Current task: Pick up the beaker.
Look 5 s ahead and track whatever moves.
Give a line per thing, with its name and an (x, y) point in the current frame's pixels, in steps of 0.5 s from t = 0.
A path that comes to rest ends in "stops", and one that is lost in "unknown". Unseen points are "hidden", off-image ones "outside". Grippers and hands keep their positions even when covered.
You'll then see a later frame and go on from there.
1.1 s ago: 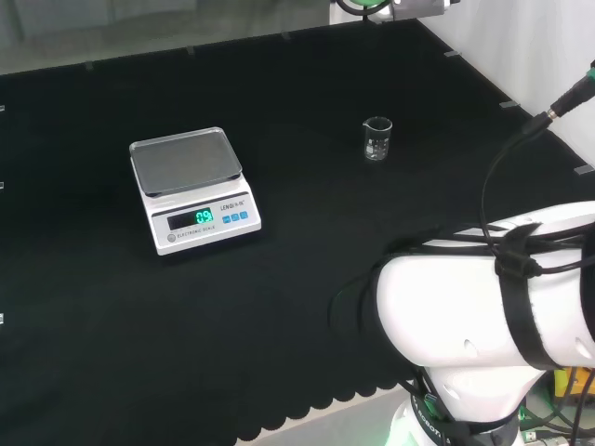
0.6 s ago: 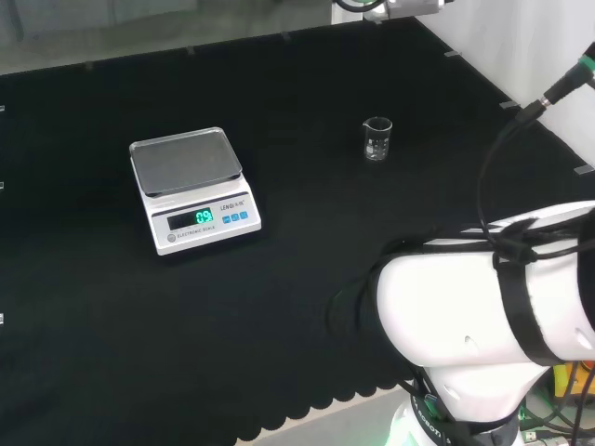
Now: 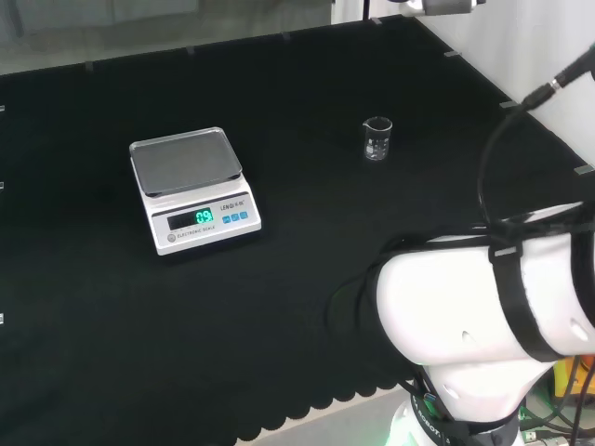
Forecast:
robot's hand: outside outside outside (339, 21) (362, 47) (369, 73) (371, 90) (364, 104) (357, 115) (357, 127) (371, 144)

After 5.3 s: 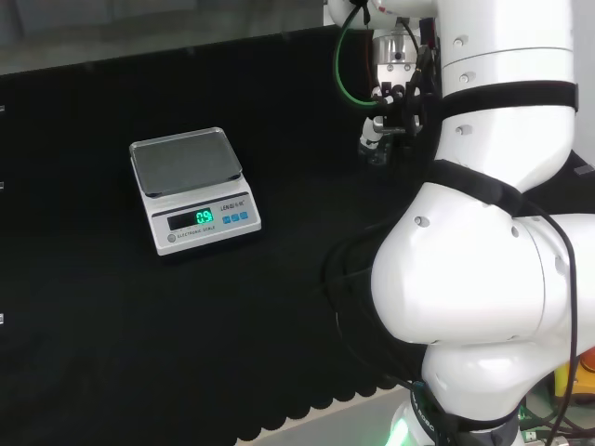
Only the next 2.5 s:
small glass beaker: (378, 144) (377, 140) (369, 121) (347, 94) (316, 73) (303, 71)
robot's hand: (377, 144) (381, 141) (376, 126) (356, 88) (312, 63) (306, 69)

